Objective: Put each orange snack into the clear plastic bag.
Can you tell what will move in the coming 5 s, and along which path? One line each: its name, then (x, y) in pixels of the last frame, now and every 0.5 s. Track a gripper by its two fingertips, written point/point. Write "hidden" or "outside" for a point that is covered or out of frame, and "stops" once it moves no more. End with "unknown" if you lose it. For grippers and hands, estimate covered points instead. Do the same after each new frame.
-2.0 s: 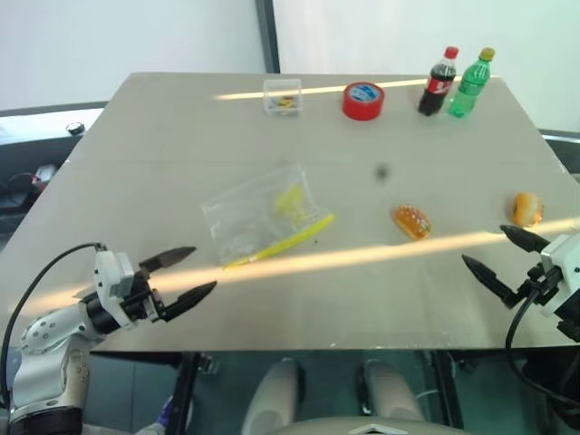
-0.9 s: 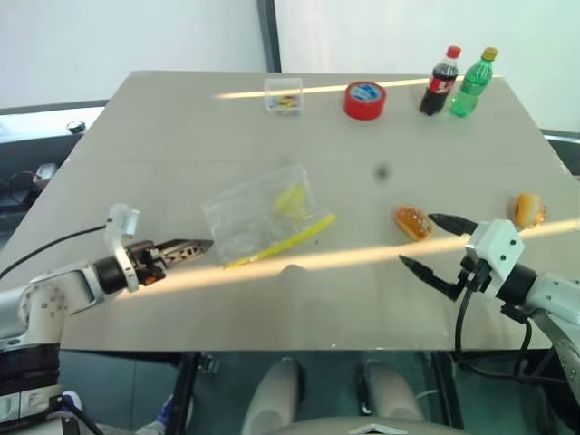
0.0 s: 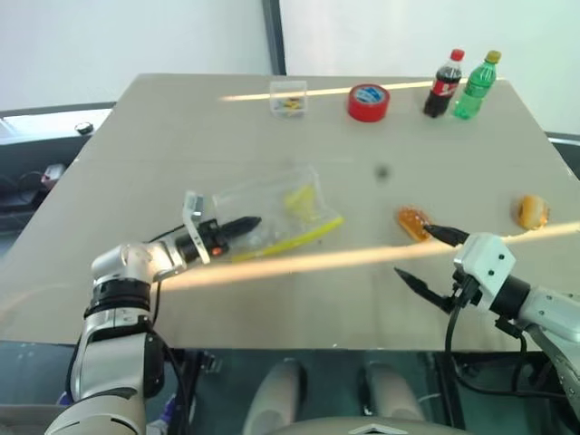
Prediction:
clear zip bag with yellow seal: (275, 214) (278, 205) (284, 187) (282, 188) (321, 174) (315, 168) (316, 168) (320, 166) (325, 169) (323, 168) (315, 167)
left gripper: (256, 225)/(262, 219) (264, 208)/(266, 205) (268, 192)/(271, 189) (271, 191)/(274, 188) (235, 175)/(260, 184) (265, 161)/(288, 189) (288, 181)/(301, 199) (293, 184)/(296, 187) (286, 176)/(289, 180) stops
right gripper: (393, 266)/(422, 227) (363, 244)/(390, 202) (333, 211)/(346, 172) (332, 185)/(333, 179) (359, 156)/(362, 150) (352, 148)/(355, 142) (350, 145)/(354, 140) (355, 161)/(365, 148) (355, 185)/(369, 169) (334, 179)/(339, 174) (321, 174)/(326, 170)

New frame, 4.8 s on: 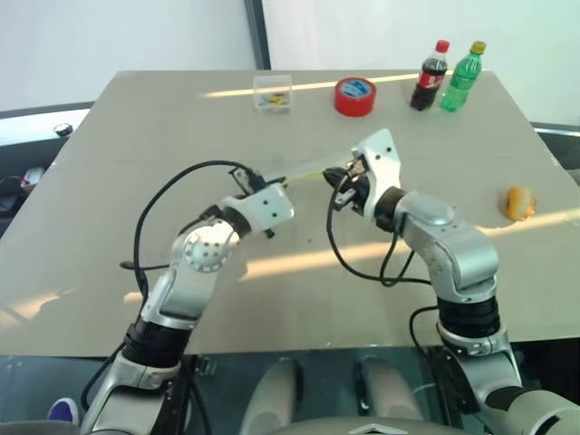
clear zip bag with yellow seal: (318, 167) (310, 167) (305, 169) (302, 170) (309, 172) (314, 173) (312, 170) (310, 166) (311, 167) (315, 170) (320, 173)
orange sesame-topped bun: hidden hidden (405, 218) (405, 218) hidden hidden hidden (405, 218) (393, 212) (374, 200) (354, 188)
right gripper: (323, 173)/(327, 169) (319, 176)/(323, 172) (319, 187)/(322, 183) (320, 194)/(323, 190) (327, 184)/(330, 180) (338, 184)/(345, 176) (355, 192)/(371, 172) (371, 200)/(396, 168) (371, 207)/(399, 177) (360, 203)/(382, 178) (349, 199)/(366, 179)

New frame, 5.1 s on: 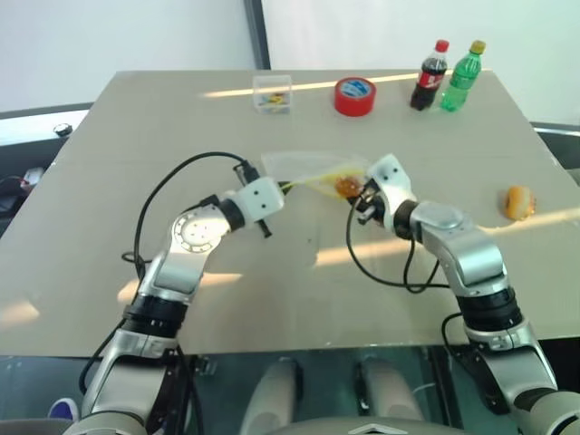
clear zip bag with yellow seal: (318, 173) (316, 183) (359, 184) (405, 180) (417, 178) (413, 177) (402, 175) (404, 172) stops
orange sesame-topped bun: (350, 188) (325, 185) (371, 190) hidden hidden hidden hidden hidden hidden hidden hidden
left gripper: (289, 182)/(292, 186) (303, 190)/(304, 194) (304, 177)/(306, 181) (291, 172)/(294, 176) (302, 160)/(311, 177) (329, 160)/(338, 179) (357, 171)/(359, 179) (363, 175)/(364, 180) (363, 177)/(364, 181) (354, 164)/(361, 191) (356, 174)/(362, 186)
right gripper: (345, 198)/(362, 178) (321, 195)/(333, 179) (359, 196)/(385, 174) (355, 183)/(389, 159) (370, 181)/(386, 167) (371, 181)/(377, 173) (359, 179)/(365, 172) stops

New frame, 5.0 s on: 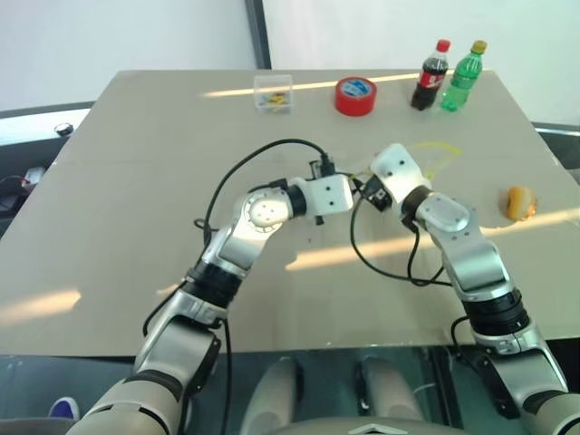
clear zip bag with yellow seal: (402, 169) (405, 174) (405, 176) (388, 179) (383, 220) (383, 220) (383, 220) (383, 220) (383, 222) (384, 210) (384, 207)
orange sesame-topped bun: hidden (395, 178) (396, 181) (398, 188) (396, 213) stops
left gripper: (356, 174)/(362, 186) (352, 173)/(353, 179) (350, 169)/(352, 175) (325, 167)/(326, 173) (324, 164)/(333, 194) (312, 188)/(323, 215) (301, 212)/(313, 236) (298, 222)/(307, 246) (298, 222)/(308, 250) (318, 210)/(320, 241) (340, 210)/(341, 231)
right gripper: (354, 179)/(362, 173) (367, 188)/(385, 167) (373, 181)/(398, 157) (447, 164)/(456, 160) (458, 162)/(487, 150) (427, 201)/(452, 194) (397, 240)/(417, 238) (389, 254)/(400, 255) (389, 233)/(394, 233) (391, 196)/(395, 195) (387, 190)/(391, 189)

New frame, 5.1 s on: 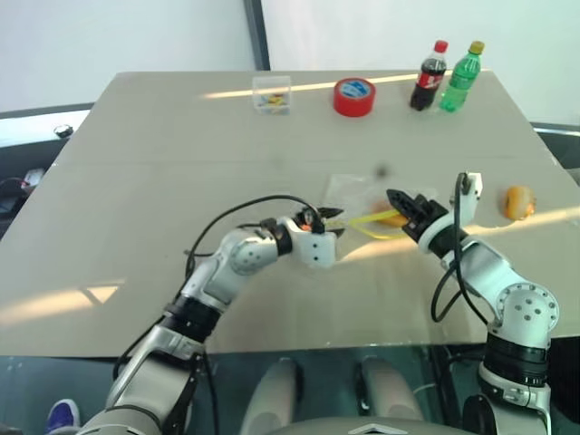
clear zip bag with yellow seal: (383, 207) (384, 206) (370, 199) (357, 195) (334, 188) (336, 177) (334, 178) (337, 179) (335, 179) (333, 193) (328, 198)
orange sesame-topped bun: (393, 214) (394, 214) (380, 209) (367, 207) (343, 196) (346, 182) (344, 182) (348, 182) (350, 183) (345, 191) (345, 191)
orange and cream bun: (520, 203) (520, 203) (520, 203) (520, 203) (520, 203) (524, 206) (526, 203) (380, 188) (345, 192) (353, 208) (325, 197)
left gripper: (344, 210)/(345, 229) (343, 210)/(342, 217) (329, 209)/(328, 215) (316, 208)/(315, 214) (294, 198)/(294, 204) (296, 173)/(296, 179) (295, 175)/(295, 180) (300, 177)/(300, 183) (305, 183)/(305, 189) (311, 198)/(309, 204) (309, 208)/(307, 214)
right gripper: (386, 190)/(390, 189) (383, 189)/(387, 188) (399, 214)/(412, 207) (427, 216)/(450, 204) (491, 199)/(526, 187) (498, 203)/(536, 191) (507, 208)/(533, 192) (373, 189)/(391, 188) (340, 197)/(356, 191) (349, 209)/(364, 205) (325, 207)/(337, 190)

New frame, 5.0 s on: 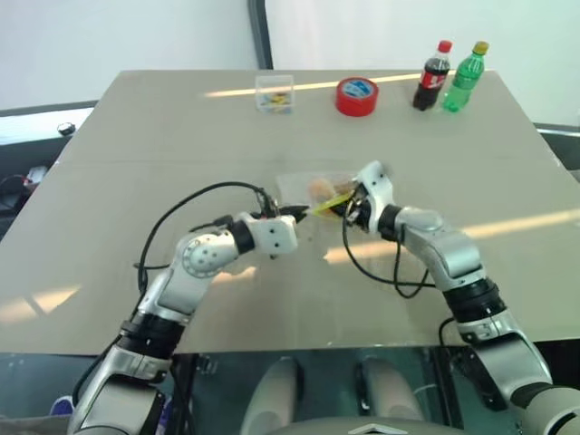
clear zip bag with yellow seal: (328, 198) (330, 188) (342, 180) (343, 180) (343, 180) (343, 180) (344, 180) (345, 178) (336, 152) (344, 155) (342, 198)
orange sesame-topped bun: (345, 191) (342, 189) hidden hidden hidden hidden hidden (364, 185) (357, 173) (361, 161) (363, 192)
orange and cream bun: (325, 197) (327, 198) (325, 192) (326, 192) (326, 192) (325, 192) (335, 188) (337, 185) (324, 169) (324, 160) (329, 195)
left gripper: (309, 208)/(307, 214) (299, 188)/(299, 194) (316, 177)/(316, 182) (316, 177)/(316, 183) (314, 177)/(315, 182) (314, 176)/(315, 181) (310, 169)/(310, 175) (305, 169)/(305, 174) (285, 119)/(285, 124) (292, 141)/(292, 147) (295, 201)/(300, 220)
right gripper: (325, 207)/(337, 190) (354, 214)/(368, 187) (311, 185)/(319, 169) (309, 184)/(315, 171) (308, 184)/(314, 171) (308, 182)/(311, 175) (343, 179)/(344, 172) (394, 172)/(396, 167) (395, 128)/(398, 121) (399, 144)/(402, 139) (394, 231)/(406, 200)

